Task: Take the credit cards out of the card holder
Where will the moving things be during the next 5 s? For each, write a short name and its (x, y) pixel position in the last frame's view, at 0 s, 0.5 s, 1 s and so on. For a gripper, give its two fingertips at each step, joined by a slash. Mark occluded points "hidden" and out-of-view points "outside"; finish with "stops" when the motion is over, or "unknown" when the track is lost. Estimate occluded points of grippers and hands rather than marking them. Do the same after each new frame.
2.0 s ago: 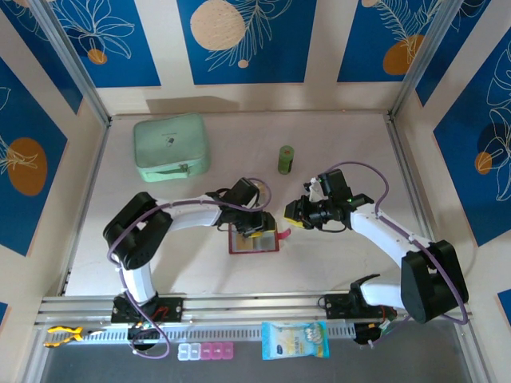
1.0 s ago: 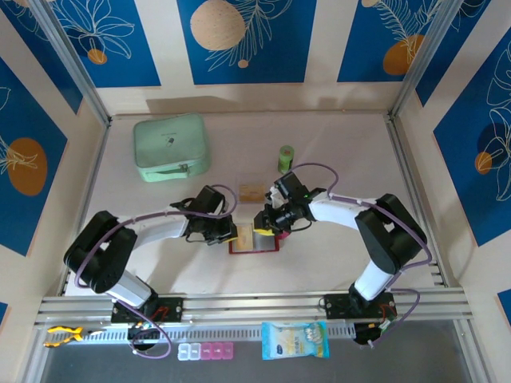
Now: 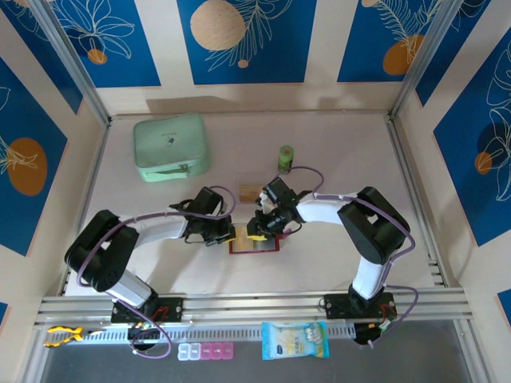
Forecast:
gold credit card: (244, 238) (244, 238) (247, 238) (249, 237) (249, 237) (248, 237) (249, 236) (248, 236) (253, 234) (262, 228) (272, 221)
robot's right gripper: (248, 236)/(253, 237) (247, 236)/(251, 238) (251, 236)/(255, 237) (251, 236)/(255, 237) (249, 236)/(254, 236) (250, 226)/(255, 227) (255, 233)/(261, 235) (252, 234)/(257, 236) (257, 232)/(258, 233) (268, 226)/(268, 226) (278, 219)/(278, 218)

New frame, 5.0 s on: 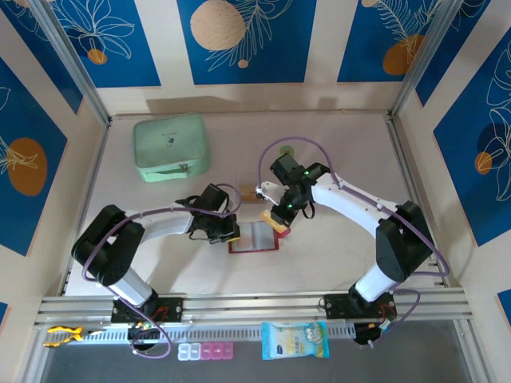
gold credit card: (272, 221) (263, 199) (254, 181) (254, 185) (253, 188) stops
robot's left gripper: (238, 237)/(238, 237) (233, 234)/(235, 233) (220, 232)/(222, 231) (216, 234)/(219, 233) (221, 234)/(223, 233) (226, 237)/(227, 237) (228, 238)/(229, 238) (227, 239)/(227, 239) (227, 239)/(227, 239) (227, 239)/(227, 239) (230, 235)/(235, 233)
robot's right gripper: (278, 219)/(278, 218) (266, 195)/(266, 195) (258, 178)/(258, 177) (258, 186)/(259, 183) (259, 188)/(260, 184) (255, 214)/(259, 214) (245, 225)/(250, 226) (240, 232)/(246, 234) (241, 236)/(247, 237) (249, 237)/(255, 238) (250, 237)/(255, 238)

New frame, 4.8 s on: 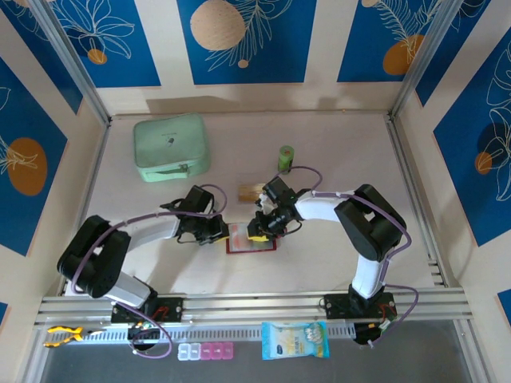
robot's left gripper: (226, 237)/(228, 236) (236, 237)/(241, 235) (239, 236)/(243, 234) (248, 230)/(257, 226) (255, 235)/(265, 231) (255, 233)/(266, 229) (235, 229)/(244, 225) (227, 237)/(233, 235) stops
robot's right gripper: (250, 237)/(255, 238) (250, 237)/(254, 238) (251, 236)/(255, 238) (267, 219)/(272, 221) (281, 219)/(286, 221) (282, 221)/(287, 224) (267, 225)/(273, 227) (254, 231)/(259, 233) (251, 232)/(255, 233) (246, 233)/(250, 234) (246, 235)/(249, 236)

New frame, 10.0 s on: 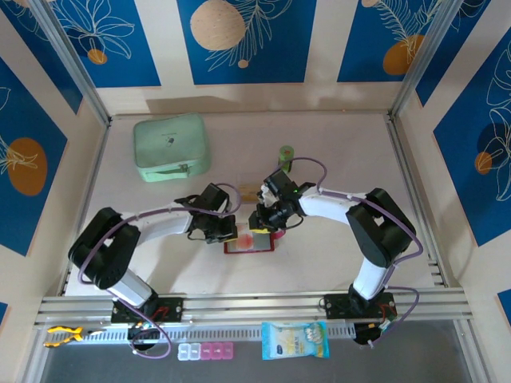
red and white credit card: (244, 237) (245, 237) (245, 236) (251, 233) (264, 216) (267, 188) (255, 165) (254, 173) (252, 180) stops
robot's left gripper: (235, 238)/(235, 237) (235, 238)/(236, 238) (235, 238)/(236, 238) (235, 238)/(236, 238) (235, 234)/(235, 234) (222, 229)/(222, 229) (213, 231)/(214, 230) (210, 231)/(211, 230) (210, 231)/(211, 230) (213, 232)/(214, 231) (225, 236)/(226, 236)
robot's right gripper: (251, 229)/(256, 230) (250, 234)/(255, 235) (249, 235)/(252, 236) (256, 231)/(256, 231) (267, 215)/(268, 215) (273, 181)/(274, 181) (260, 164)/(260, 163) (259, 172)/(259, 171) (257, 169)/(258, 165) (254, 172)/(257, 167) (255, 194)/(258, 192)

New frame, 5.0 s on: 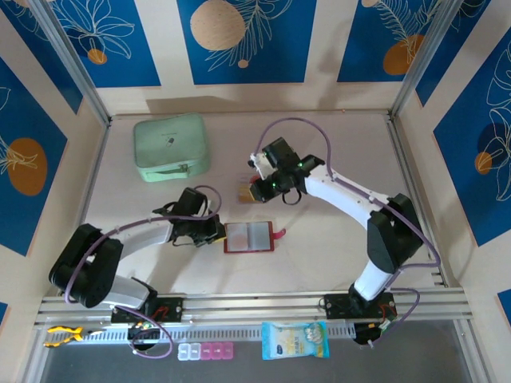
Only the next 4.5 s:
robot's left gripper: (225, 236)/(226, 236) (225, 240)/(226, 240) (225, 240)/(225, 240) (225, 240)/(225, 240) (224, 241)/(225, 240) (224, 241)/(224, 241) (229, 233)/(232, 232) (235, 237)/(240, 235) (243, 231)/(248, 229) (254, 234)/(264, 231)
robot's right gripper: (255, 193)/(258, 192) (254, 217)/(258, 217) (241, 226)/(247, 227) (238, 235)/(243, 236) (240, 236)/(246, 237) (245, 237)/(250, 238) (248, 237)/(252, 239) (249, 237)/(252, 238) (252, 229)/(256, 231) (278, 211)/(284, 214)

